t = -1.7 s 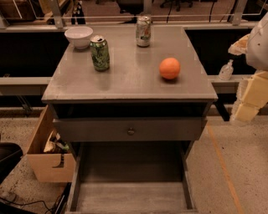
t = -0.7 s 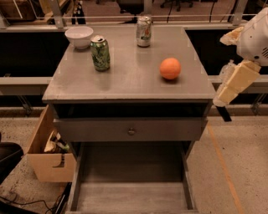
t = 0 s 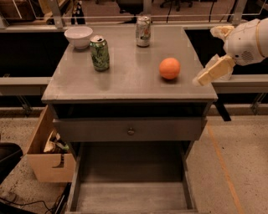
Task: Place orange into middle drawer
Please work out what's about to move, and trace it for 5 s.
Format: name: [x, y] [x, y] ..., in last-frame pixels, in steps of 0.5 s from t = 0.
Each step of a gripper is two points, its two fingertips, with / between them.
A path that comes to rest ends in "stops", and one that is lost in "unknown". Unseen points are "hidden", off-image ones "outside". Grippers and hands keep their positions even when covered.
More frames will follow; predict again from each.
orange: [170, 69] [170, 69] [170, 69] [170, 69] [170, 69] [170, 69] [169, 68] [168, 68] [167, 67] [167, 64] [169, 64]
robot gripper with yellow fingers: [196, 82]/[211, 31] [185, 82]/[200, 37] [178, 80]/[191, 41] [173, 76]/[183, 44] [169, 76]/[176, 48] [163, 74]/[168, 55] [161, 73]/[165, 57] [160, 72]/[163, 57] [159, 71]/[162, 57] [158, 68]/[162, 53] [159, 69]/[164, 51]

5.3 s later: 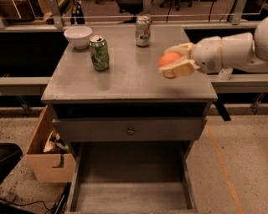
orange: [171, 65] [176, 93] [180, 122] [174, 130] [162, 149] [149, 163] [136, 171] [129, 176] [125, 180] [125, 184] [125, 187]
robot gripper with yellow fingers: [161, 71]/[165, 51] [166, 101]/[171, 79] [170, 131]/[174, 107] [164, 140]/[168, 117] [153, 158]/[157, 135] [141, 173]/[145, 151] [128, 181]/[131, 160] [121, 184]/[124, 165] [118, 189]/[120, 171] [118, 192]/[120, 174] [118, 195]/[120, 178]

